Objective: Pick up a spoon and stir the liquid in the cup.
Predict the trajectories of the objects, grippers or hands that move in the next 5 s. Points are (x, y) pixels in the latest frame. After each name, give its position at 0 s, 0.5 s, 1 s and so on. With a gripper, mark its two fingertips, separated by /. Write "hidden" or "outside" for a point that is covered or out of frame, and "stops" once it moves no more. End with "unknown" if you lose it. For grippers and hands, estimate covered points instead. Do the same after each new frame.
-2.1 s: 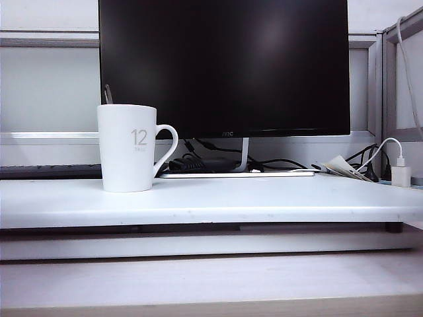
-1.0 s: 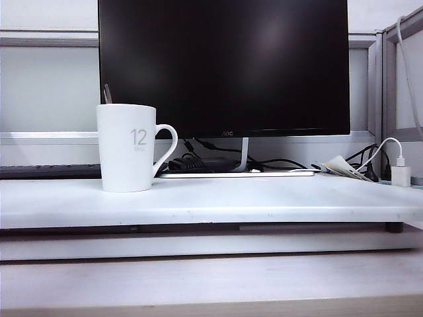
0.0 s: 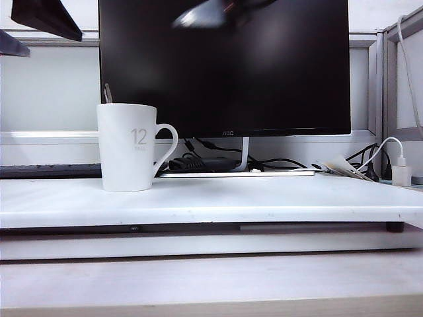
metal spoon: (120, 135) (120, 135) (120, 135) (120, 135) (120, 135) (120, 136) (118, 129) (118, 106) (127, 89) (121, 110) (121, 115)
robot's left gripper: (32, 54)/(84, 38) (39, 64)/(90, 57) (15, 86)/(66, 83) (19, 92)/(69, 86) (16, 94)/(67, 88) (15, 95)/(66, 89) (13, 97)/(64, 92) (23, 83)/(73, 77) (47, 82)/(94, 75) stops
robot's right gripper: outside/(176, 18) (103, 34)/(135, 63) (83, 86)/(120, 100) (88, 88)/(114, 94) (89, 89)/(110, 94) (88, 99)/(105, 103) (98, 98)/(100, 99) (112, 50)/(114, 51) (125, 44)/(127, 45) (114, 58)/(116, 59) (125, 85)/(126, 86)

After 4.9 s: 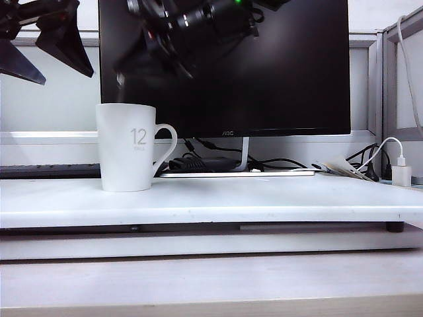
metal spoon: (120, 117) (125, 109) (140, 130) (125, 106) (125, 108) (132, 113) (136, 126) (129, 120) (125, 126) (137, 124) (132, 129)
robot's right gripper: (112, 69)/(114, 70) (118, 60)/(120, 61) (136, 87)/(138, 87) (120, 80)/(121, 81) (117, 59)/(118, 60) (131, 87)/(133, 88) (112, 70)/(113, 72) (128, 78)/(130, 79) (112, 74)/(114, 75) (133, 84)/(134, 85) (112, 67)/(114, 68)

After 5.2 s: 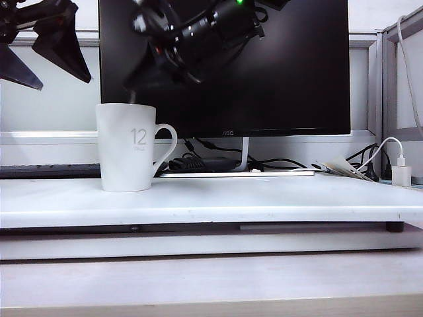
metal spoon: (130, 132) (139, 133) (136, 132) (128, 134) (119, 135) stops
robot's left gripper: (44, 89)/(92, 82) (44, 89)/(92, 82) (44, 89)/(92, 82) (45, 75)/(92, 67) outside outside outside outside outside outside outside
robot's right gripper: (122, 85)/(124, 86) (136, 88)/(138, 88) (127, 84)/(146, 90) (125, 23)/(163, 41) outside outside outside (401, 103)/(411, 106) (406, 123)/(411, 124) outside outside

